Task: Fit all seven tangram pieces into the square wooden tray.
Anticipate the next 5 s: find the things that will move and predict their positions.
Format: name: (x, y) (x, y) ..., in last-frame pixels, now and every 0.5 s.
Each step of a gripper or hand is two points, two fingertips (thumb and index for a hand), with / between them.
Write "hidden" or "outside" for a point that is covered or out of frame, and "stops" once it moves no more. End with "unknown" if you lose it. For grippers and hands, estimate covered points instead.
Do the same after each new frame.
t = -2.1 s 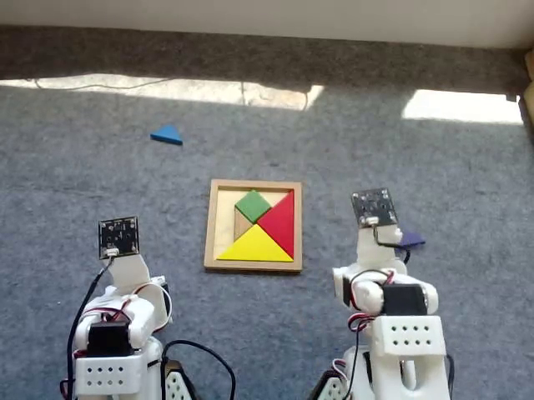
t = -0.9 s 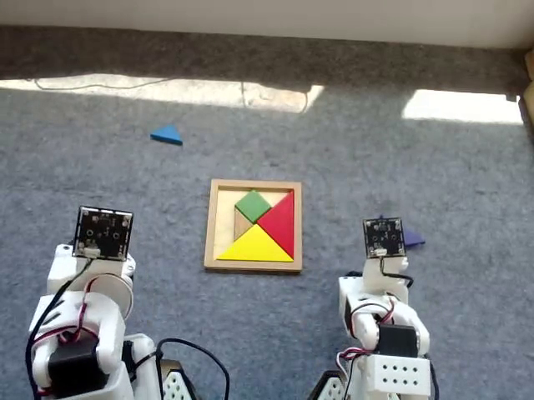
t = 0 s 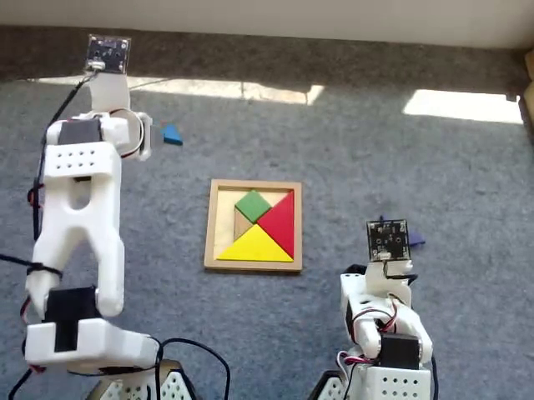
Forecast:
blue triangle piece: (168, 135) (168, 135) (167, 140) hidden (162, 143) (162, 144) (155, 143) hidden hidden hidden hidden
left gripper: (119, 130)/(148, 132) (139, 130)/(168, 133) (145, 137)/(175, 143) (148, 141)/(184, 157) (148, 140)/(189, 140) (149, 146)/(180, 139) (147, 144)/(165, 137) (151, 140)/(167, 143) (155, 137)/(169, 148) (216, 144)/(225, 158) (218, 150)/(227, 163)
human hand: outside (70, 370)/(83, 398) (78, 390)/(88, 398) outside (70, 384)/(89, 398) (43, 374)/(72, 396) (73, 386)/(88, 398) outside outside outside outside

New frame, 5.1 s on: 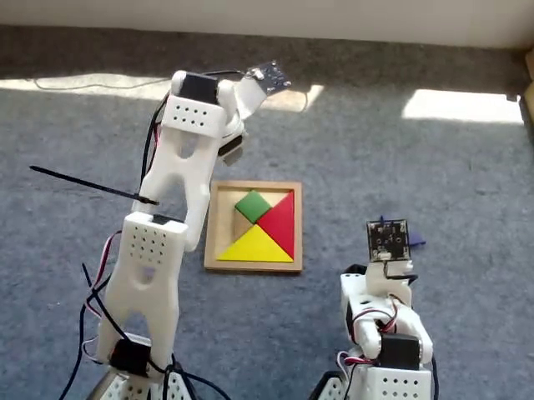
blue triangle piece: hidden hidden hidden hidden hidden (263, 200) (265, 205) (274, 213) (270, 210) (268, 210) hidden
left gripper: (217, 152)/(226, 164) (231, 176)/(237, 191) (246, 195)/(249, 213) (259, 194)/(263, 213) (256, 192)/(263, 213) (242, 197)/(251, 213) (252, 204)/(260, 216) (258, 210)/(266, 219) (262, 217)/(270, 225) (263, 216)/(271, 226) (266, 210)/(274, 219)

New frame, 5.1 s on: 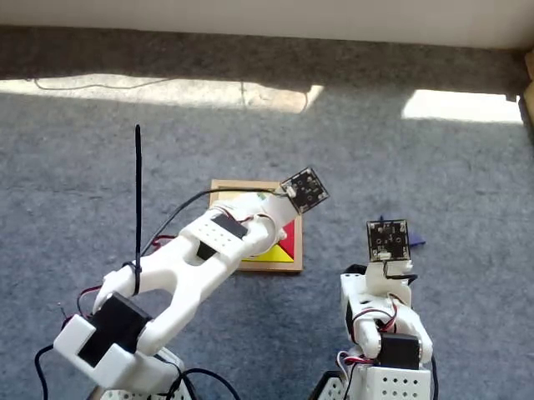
orange parallelogram piece: hidden hidden hidden hidden hidden hidden hidden (380, 302) (379, 321) (376, 329) (375, 287)
left gripper: (266, 208)/(275, 217) (260, 195)/(269, 204) (260, 196)/(269, 205) (262, 195)/(271, 204) (254, 193)/(262, 201) (221, 195)/(230, 202) (181, 205)/(192, 210) (150, 212)/(162, 216) stops
right gripper: (370, 276)/(381, 275) (370, 276)/(381, 275) (370, 276)/(381, 275) (370, 276)/(381, 275) (373, 276)/(385, 275) (377, 280)/(389, 280) (375, 290)/(388, 289) (372, 301)/(386, 299) (369, 311)/(384, 309) (368, 317)/(384, 314) (368, 282)/(383, 277)

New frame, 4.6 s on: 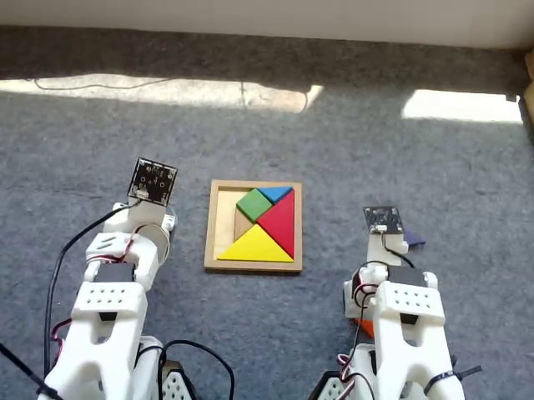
orange parallelogram piece: (375, 329) (375, 281) (375, 232) (343, 220) (337, 218) (335, 221) (329, 217) (284, 211) (233, 212) (221, 216) (223, 218)
left gripper: (150, 212)/(162, 216) (150, 212)/(162, 216) (150, 212)/(162, 216) (151, 216)/(163, 219) (151, 216)/(163, 219) (151, 216)/(163, 219) (151, 216)/(163, 219) (149, 216)/(160, 219) (140, 216)/(151, 218) (133, 216)/(145, 217) (133, 216)/(145, 217)
right gripper: (369, 317)/(385, 314) (368, 276)/(383, 272) (367, 236)/(381, 229) (338, 225)/(351, 217) (332, 222)/(344, 216) (329, 222)/(342, 219) (322, 219)/(335, 215) (277, 213)/(290, 211) (227, 214)/(240, 212) (215, 217)/(228, 216) (215, 216)/(229, 215)

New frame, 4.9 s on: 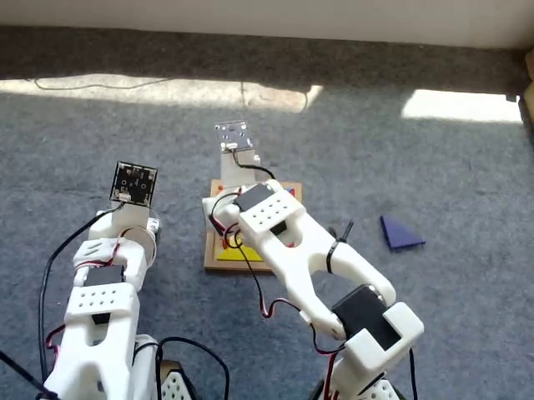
orange parallelogram piece: (223, 218) (223, 218) (223, 218) (223, 218) (223, 218) (223, 217) (225, 220) (225, 222) hidden (224, 233) (224, 233)
right gripper: (215, 217)/(229, 216) (216, 214)/(230, 213) (222, 212)/(235, 210) (232, 213)/(243, 210) (226, 215)/(238, 211) (216, 217)/(229, 212) (233, 217)/(244, 214) (224, 219)/(235, 214) (217, 234)/(228, 229) (231, 246)/(241, 240) (307, 220)/(335, 221)

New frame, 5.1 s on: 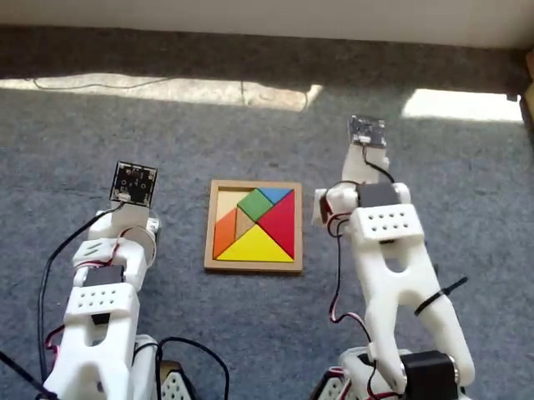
purple triangle piece: hidden hidden hidden hidden hidden hidden hidden (375, 237) hidden hidden (371, 225)
right gripper: (325, 213)/(357, 216) (365, 250)/(390, 233) (378, 258)/(399, 239) (382, 258)/(403, 240) (382, 252)/(404, 236) (383, 246)/(404, 233) (374, 240)/(397, 229) (358, 236)/(385, 228) (346, 226)/(376, 223) (347, 222)/(376, 222) (355, 220)/(380, 223)

